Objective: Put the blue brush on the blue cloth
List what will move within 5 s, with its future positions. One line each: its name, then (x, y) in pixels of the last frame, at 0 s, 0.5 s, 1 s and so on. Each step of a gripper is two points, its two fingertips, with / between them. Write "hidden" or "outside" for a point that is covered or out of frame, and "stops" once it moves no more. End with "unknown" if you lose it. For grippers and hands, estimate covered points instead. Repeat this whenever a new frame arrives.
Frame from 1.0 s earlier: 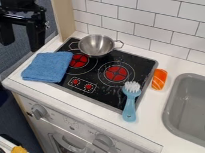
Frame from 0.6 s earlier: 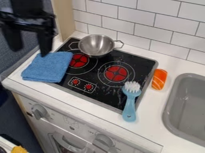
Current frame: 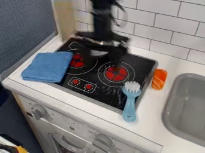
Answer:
blue brush: (131, 100) (131, 100) (131, 100) (131, 100) (131, 100) (130, 98) (130, 95) (123, 86) (106, 73) (97, 55) (78, 44)
black gripper: (87, 66)/(116, 69) (106, 78)/(133, 83) (111, 90)/(138, 96) (114, 95)/(141, 103) (117, 103)/(143, 110) (119, 103)/(139, 108) (122, 103)/(135, 106) (115, 93)/(127, 97) (98, 77)/(111, 82) (89, 61)/(101, 65) (72, 50)/(83, 52)

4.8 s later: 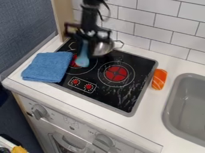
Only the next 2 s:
blue brush: (85, 49) (68, 35) (59, 33) (48, 46) (44, 52)
black gripper: (78, 56)/(89, 58) (62, 42)/(73, 43) (53, 39)/(63, 41) (42, 52)/(53, 54) (38, 58)/(48, 60)

